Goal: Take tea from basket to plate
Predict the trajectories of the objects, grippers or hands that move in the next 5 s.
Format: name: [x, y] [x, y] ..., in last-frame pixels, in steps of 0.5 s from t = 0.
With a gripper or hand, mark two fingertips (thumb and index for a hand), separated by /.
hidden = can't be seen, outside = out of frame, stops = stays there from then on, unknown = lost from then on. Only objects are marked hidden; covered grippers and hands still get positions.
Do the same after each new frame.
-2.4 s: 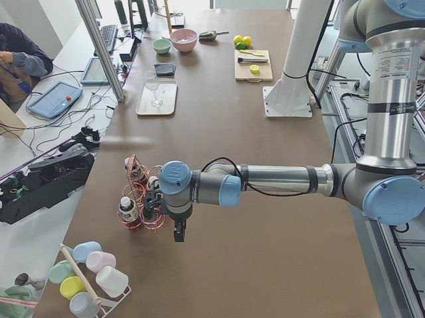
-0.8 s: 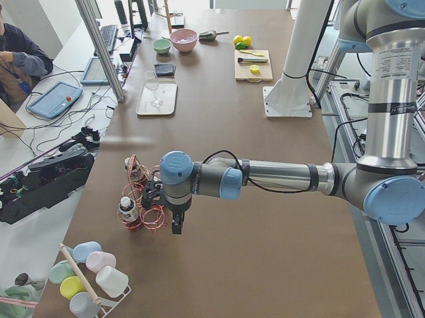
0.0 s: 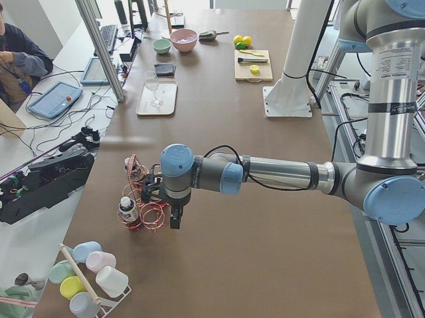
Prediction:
robot's left gripper: [177, 224]/[181, 200] [172, 207]/[178, 185] [158, 192]/[174, 173] [142, 175]/[166, 165] [122, 165]/[149, 160] [117, 163]/[144, 158] [112, 166]/[138, 162] [116, 163]/[140, 161] [121, 167]/[142, 166] [124, 168]/[145, 168] [125, 168]/[143, 168]

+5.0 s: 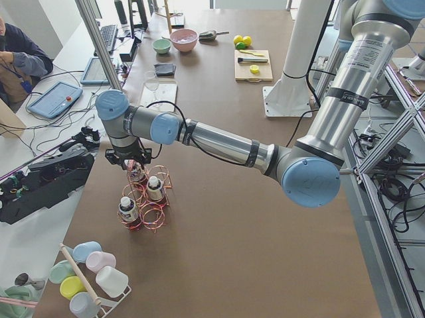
copper wire basket: [145, 197] [148, 187] [150, 176] [154, 165] [169, 143] [184, 121] [198, 106] [209, 95] [212, 92] [216, 88] [216, 87]
tea bottle with white cap: [136, 173] [137, 165] [138, 156] [140, 147] [157, 127] [175, 108] [189, 94] [201, 84] [204, 80] [208, 75] [209, 74]
tea bottle with white cap: [129, 213] [132, 204] [135, 195] [138, 184] [153, 159] [168, 134] [184, 119] [198, 109] [202, 104] [206, 99] [207, 98]
tea bottle with white cap: [156, 191] [157, 182] [158, 172] [161, 161] [176, 140] [190, 119] [204, 105] [216, 94] [219, 91] [222, 87] [223, 87]
person's hand: [1, 53]/[1, 58] [1, 53]/[1, 58] [1, 53]/[1, 58] [1, 53]/[1, 58] [1, 53]/[1, 58] [1, 53]/[1, 58] [1, 53]/[1, 58] [1, 55]/[1, 61] [1, 68]/[1, 75] [1, 81]/[1, 89] [4, 87]/[5, 95]
robot's left gripper: [125, 168]/[143, 168] [128, 169]/[135, 169] [132, 146]/[138, 146] [137, 116]/[143, 116] [155, 96]/[161, 96] [170, 83]/[176, 83] [187, 72]/[191, 72] [202, 62]/[206, 63] [212, 60]/[216, 60] stops
robot's right gripper: outside outside outside outside outside outside outside outside outside [205, 11]/[201, 6] [196, 26]/[188, 22]

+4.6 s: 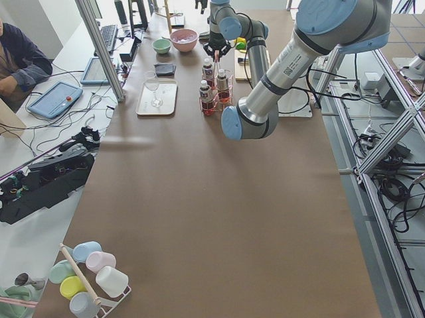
person's hand: [1, 83]/[1, 92] [4, 88]/[5, 96] [7, 93]/[10, 100] [10, 97]/[13, 103] stops
robot's right gripper: [202, 14]/[197, 9] [195, 28]/[187, 24] [196, 36]/[187, 33] [194, 41]/[186, 37] [200, 49]/[192, 45] [206, 54]/[198, 49] [211, 61]/[203, 55] [212, 63]/[204, 57] [210, 64]/[204, 59] stops

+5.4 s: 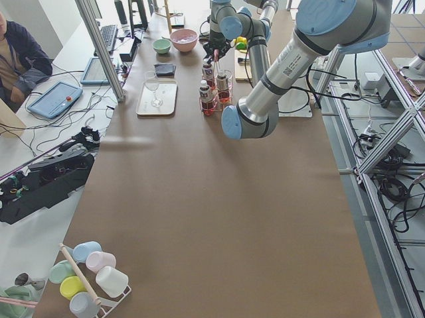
tea bottle with white cap: [209, 74] [205, 66] [202, 57] [197, 49] [186, 43] [169, 51] [158, 59] [154, 65] [155, 70] [156, 73] [156, 74]
robot's right gripper: [207, 63]/[204, 61] [209, 55]/[206, 52] [202, 43]/[199, 41] [193, 30]/[190, 28] [180, 27]/[178, 25] [164, 37]/[162, 34] [149, 41]/[148, 38] [149, 51]/[148, 48] [150, 57]/[150, 54] [152, 60]/[152, 57] [154, 62]/[153, 55]

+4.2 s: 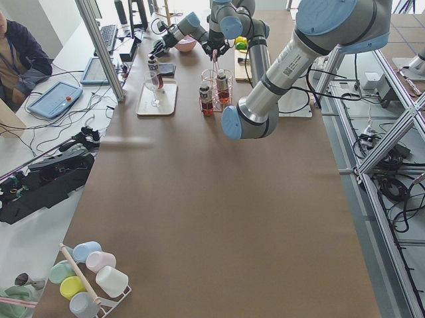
copper wire basket: [216, 87] [214, 87] [212, 87] [209, 87] [198, 93] [186, 104] [173, 130] [160, 156] [153, 175] [150, 190] [147, 199]
tea bottle with white cap: [206, 98] [204, 98] [202, 98] [199, 99] [187, 106] [174, 118] [157, 145] [141, 172] [133, 193] [131, 209] [129, 218]
tea bottle with white cap: [222, 87] [220, 86] [218, 86] [215, 86] [204, 91] [192, 102] [180, 128] [167, 153] [160, 171] [158, 186] [156, 193]
person's hand: [12, 97]/[15, 104] [12, 97]/[15, 104] [12, 97]/[15, 104] [12, 97]/[15, 104] [11, 98]/[14, 105] [9, 94]/[13, 101] [6, 77]/[8, 84] [2, 60]/[2, 67] [1, 54]/[1, 61] stops
robot's left gripper: [211, 61]/[215, 61] [211, 61]/[215, 61] [210, 60]/[214, 61] [204, 59]/[208, 59] [192, 58]/[197, 59] [174, 70]/[179, 71] [156, 93]/[161, 94] [140, 121]/[146, 122] [135, 149]/[142, 149] [130, 166]/[137, 166] [128, 177]/[134, 176]
robot's right gripper: [151, 59]/[151, 56] [153, 61]/[152, 57] [155, 62]/[153, 54] [160, 54]/[157, 47] [177, 38]/[175, 30] [193, 33]/[193, 24] [202, 12]/[200, 4] [207, 2]/outside [211, 3]/outside [211, 3]/outside [214, 5]/outside

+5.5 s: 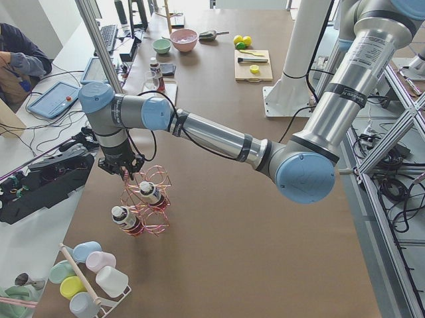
robot's left gripper: [126, 179]/[133, 179] [122, 180]/[129, 180] [119, 179]/[126, 179] [119, 178]/[126, 179] [119, 178]/[126, 179] [120, 178]/[127, 178] [121, 178]/[127, 179] [122, 179]/[128, 179] [122, 178]/[128, 178] [115, 177]/[135, 176] [108, 175]/[135, 170]

